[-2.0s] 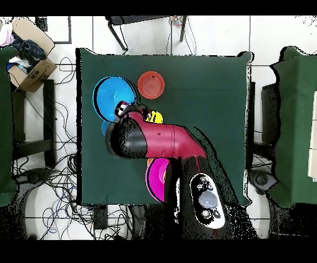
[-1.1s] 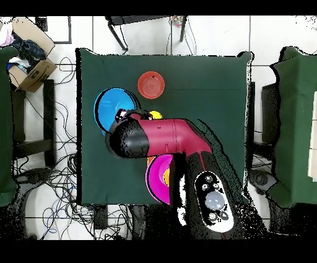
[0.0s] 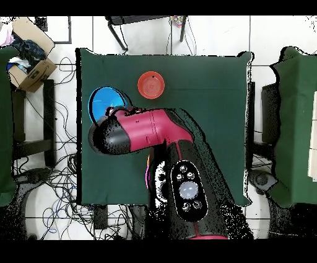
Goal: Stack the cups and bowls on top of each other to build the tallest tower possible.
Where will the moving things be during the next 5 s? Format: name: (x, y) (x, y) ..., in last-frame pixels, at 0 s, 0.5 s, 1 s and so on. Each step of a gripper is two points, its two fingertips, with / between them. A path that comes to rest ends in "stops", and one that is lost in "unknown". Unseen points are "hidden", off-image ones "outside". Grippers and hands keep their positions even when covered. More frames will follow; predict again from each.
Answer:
large blue bowl: (109, 110) (114, 108) (118, 110) (114, 110) (118, 113) (125, 115) (127, 117) (138, 122) (152, 127) (162, 133) (165, 140)
gripper: (130, 107)/(130, 107) (135, 107)/(135, 107) (141, 111)/(141, 111) (138, 110)/(138, 110) (142, 111)/(142, 111) (149, 112)/(149, 112) (150, 112)/(150, 112) (161, 116)/(161, 116) (174, 120)/(174, 120) (181, 124)/(181, 124) (184, 131)/(184, 131)

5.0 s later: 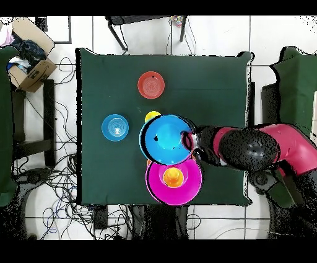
large blue bowl: (165, 140) (171, 145) (180, 148) (180, 150) (177, 155) (177, 159) (176, 160) (174, 162) stops
gripper: (184, 130)/(184, 130) (188, 137)/(188, 137) (197, 139)/(197, 139) (197, 141)/(197, 141) (194, 145)/(194, 145) (193, 149)/(193, 149) (193, 150)/(193, 150) (190, 152)/(190, 152) (188, 153)/(188, 153) stops

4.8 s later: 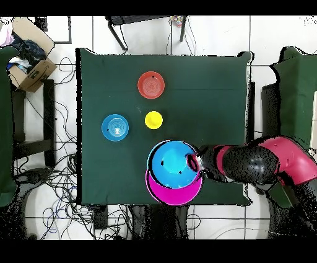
large blue bowl: (173, 164) (174, 165) (175, 167) (175, 167) (175, 168) (176, 171) (176, 172) stops
gripper: (188, 154)/(188, 154) (188, 155)/(188, 155) (190, 156)/(190, 156) (190, 156)/(190, 156) (190, 158)/(190, 158) (191, 162)/(191, 162) (191, 162)/(191, 162) stops

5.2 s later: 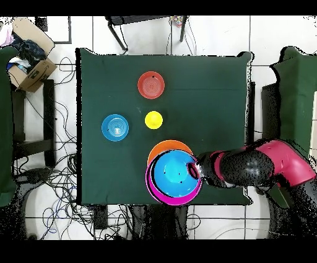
large blue bowl: (175, 173) (175, 173) (175, 173) (175, 172) (171, 165) stops
gripper: (189, 163)/(189, 163) (189, 163)/(189, 163) (189, 163)/(189, 163) (186, 165)/(192, 162) (185, 166)/(193, 161) (184, 166)/(193, 161) (185, 167)/(194, 163) (186, 171)/(194, 166) (182, 153)/(191, 148) (175, 116)/(184, 110) (176, 95)/(184, 90)

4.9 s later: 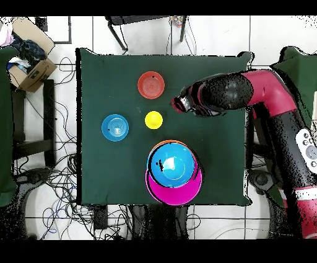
small red bowl: (151, 85) (151, 85) (151, 85) (151, 85) (151, 85) (151, 85) (151, 85) (151, 85) (152, 84) (157, 83) (162, 84)
gripper: (175, 101)/(184, 95) (176, 84)/(185, 79) (173, 73)/(182, 68) (171, 71)/(180, 67) (173, 72)/(182, 68) (172, 68)/(181, 64) (170, 69)/(178, 65) (157, 80)/(166, 76) (155, 86)/(163, 82) (160, 89)/(168, 85) (166, 90)/(175, 86)

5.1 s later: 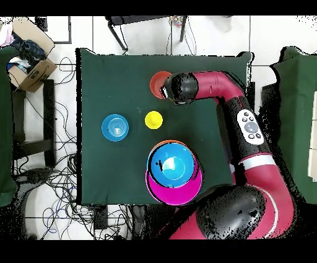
gripper: (167, 90)/(175, 86) (169, 84)/(177, 79) (174, 82)/(183, 77) (181, 84)/(190, 81) (179, 87)/(188, 84) (177, 83)/(187, 81) (177, 73)/(187, 72) (174, 73)/(183, 72) (174, 78)/(183, 77) (173, 78)/(182, 78) (170, 82)/(179, 81)

